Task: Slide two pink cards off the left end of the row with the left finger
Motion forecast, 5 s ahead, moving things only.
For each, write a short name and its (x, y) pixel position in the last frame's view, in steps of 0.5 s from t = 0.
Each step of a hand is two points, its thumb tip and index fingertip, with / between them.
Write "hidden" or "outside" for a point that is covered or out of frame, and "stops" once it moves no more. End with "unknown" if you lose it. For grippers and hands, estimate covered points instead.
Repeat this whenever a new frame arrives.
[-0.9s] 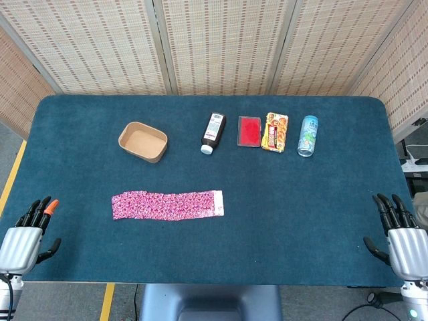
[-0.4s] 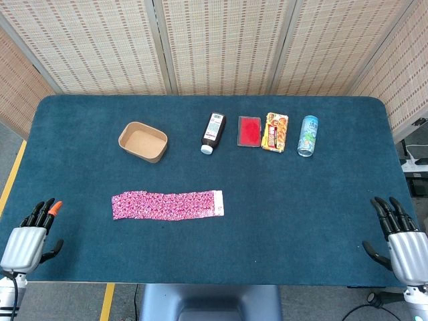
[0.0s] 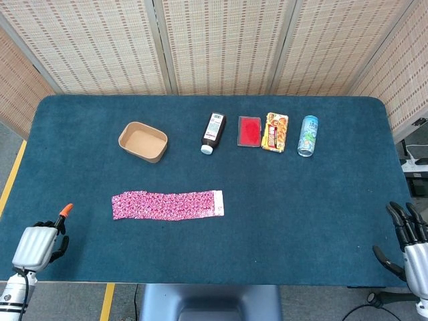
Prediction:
pink patterned card: (120, 207) (120, 207) (120, 207) (120, 207) (120, 207) (117, 207) (102, 207) (98, 207) stops
left robot hand: (67, 237)/(72, 205) (89, 231)/(103, 205) (101, 232)/(114, 207) (103, 231)/(115, 207) (104, 232)/(115, 208) (101, 233)/(113, 209) (87, 233)/(97, 208) (86, 228)/(97, 202) (95, 226)/(106, 200) (112, 228)/(124, 203) (121, 229)/(132, 205)

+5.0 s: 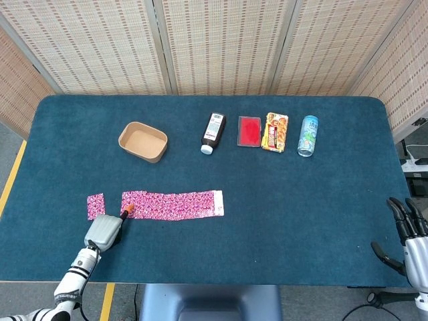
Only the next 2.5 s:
pink patterned card: (130, 204) (129, 203) (114, 199) (101, 191) (99, 186) (98, 184)
left robot hand: (121, 229)/(132, 205) (124, 231)/(135, 208) (111, 229)/(122, 203) (100, 221)/(108, 195) (103, 216)/(110, 191) (101, 222)/(111, 196)

